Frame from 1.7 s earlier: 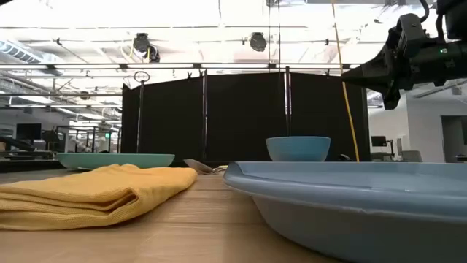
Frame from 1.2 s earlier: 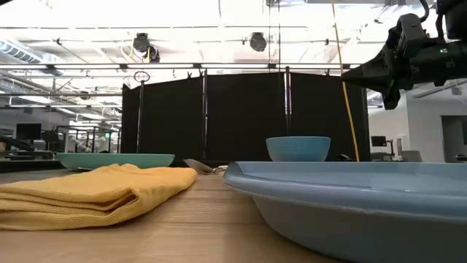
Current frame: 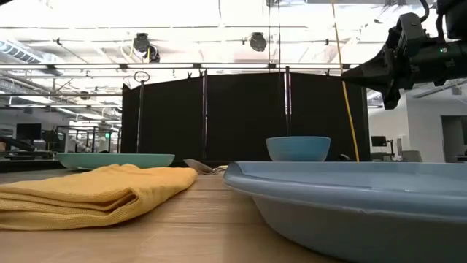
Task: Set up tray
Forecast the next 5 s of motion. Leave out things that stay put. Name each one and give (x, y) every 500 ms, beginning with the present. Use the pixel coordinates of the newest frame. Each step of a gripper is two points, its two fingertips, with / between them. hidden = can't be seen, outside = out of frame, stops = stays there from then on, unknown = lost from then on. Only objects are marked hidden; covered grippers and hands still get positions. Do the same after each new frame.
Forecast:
robot's left gripper: outside outside (60, 48)/(45, 38) (79, 56)/(70, 45) (88, 62)/(82, 51) (109, 72)/(107, 62) (150, 116)/(153, 111) (141, 115)/(146, 114) (131, 129)/(136, 128) (131, 141)/(139, 142) (127, 155)/(135, 159)
robot's right gripper: (350, 80)/(350, 80) (349, 77)/(349, 77) (349, 72)/(349, 72) (348, 77)/(348, 77) (332, 86)/(331, 87) (325, 74)/(322, 77) (325, 67)/(323, 70) (330, 69)/(327, 73) stops

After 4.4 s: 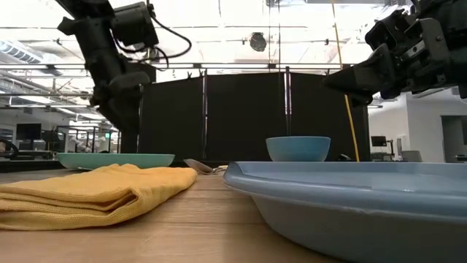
green plate: (115, 161) (115, 161) (115, 161) (115, 161) (119, 160) (134, 152) (163, 127) (197, 98) (250, 110) (300, 106) (333, 109)
robot's left gripper: (130, 138)/(139, 138) (128, 152)/(136, 156) (128, 158)/(135, 161) (132, 161)/(134, 162) (135, 158)/(135, 159) (146, 149)/(146, 149) (178, 105)/(178, 105) (198, 68)/(198, 68) (245, 83)/(245, 83) (284, 86)/(283, 86) (313, 92)/(313, 92)
robot's right gripper: (330, 70)/(327, 73) (330, 71)/(327, 75) (330, 71)/(327, 75) (330, 71)/(327, 75) (330, 74)/(327, 78) (329, 76)/(326, 79) (329, 62)/(326, 66) (349, 3)/(344, 10) outside outside outside

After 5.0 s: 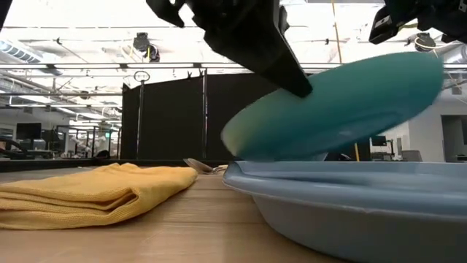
green plate: (333, 109) (367, 122) (387, 138) (390, 139) (391, 146) (391, 158) (391, 166) stops
robot's left gripper: (313, 92)/(313, 92) (340, 110)/(340, 110) (358, 131)/(358, 131) (368, 128)/(368, 128) (376, 121)/(376, 121) (382, 116)/(383, 112) (382, 108)/(385, 100) (305, 123)/(303, 123) (261, 150)/(258, 152) (233, 66)/(233, 65) (175, 9)/(174, 7)
robot's right gripper: outside outside outside outside outside outside outside outside (353, 13)/(349, 19) (330, 54)/(328, 58) (313, 80)/(313, 82)

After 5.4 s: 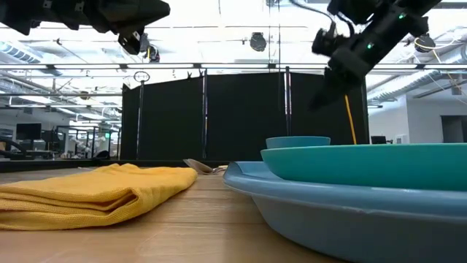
blue bowl: (298, 152) (298, 152) (298, 152) (300, 152) (308, 146) (308, 123) (314, 96) (332, 98) (354, 117) (372, 131) (380, 132)
robot's left gripper: (170, 8)/(169, 5) (172, 8)/(169, 3) (171, 11)/(169, 6) (172, 13)/(170, 9) (172, 15)/(170, 10) (172, 15)/(170, 11) (173, 17)/(171, 13) (172, 21)/(170, 17) stops
robot's right gripper: (311, 103)/(312, 103) (311, 125)/(311, 122) (310, 131)/(310, 128) (307, 135)/(307, 134) (306, 128)/(306, 128) (314, 102)/(314, 102) (329, 58)/(328, 58) (360, 56)/(360, 56) (404, 84)/(404, 84) (425, 69)/(425, 69) (445, 86)/(445, 86)

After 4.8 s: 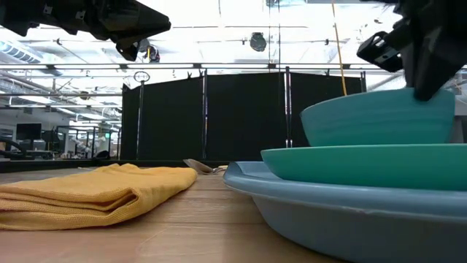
robot's left gripper: (172, 24)/(170, 20) (171, 25)/(169, 21) (171, 25)/(169, 21) (171, 27)/(169, 23) (160, 49)/(159, 43) (109, 52)/(108, 47) (65, 53)/(54, 27) outside outside outside outside
robot's right gripper: (437, 86)/(437, 86) (449, 86)/(446, 87) (457, 78)/(435, 88) (398, 15)/(373, 35) (352, 23)/(336, 34) (340, 33)/(328, 41) stops

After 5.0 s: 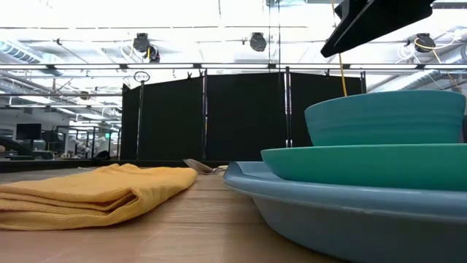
pink cup: hidden hidden (0, 91) (6, 102) (81, 70) (158, 71) (201, 75) (236, 85) (245, 110) (251, 126) (258, 137)
robot's left gripper: outside outside outside outside (67, 31)/(67, 31) (154, 46)/(154, 46) (200, 61)/(200, 61) (231, 66)/(231, 66) (245, 97)/(245, 97) (251, 105)/(251, 105) (256, 118)/(256, 118)

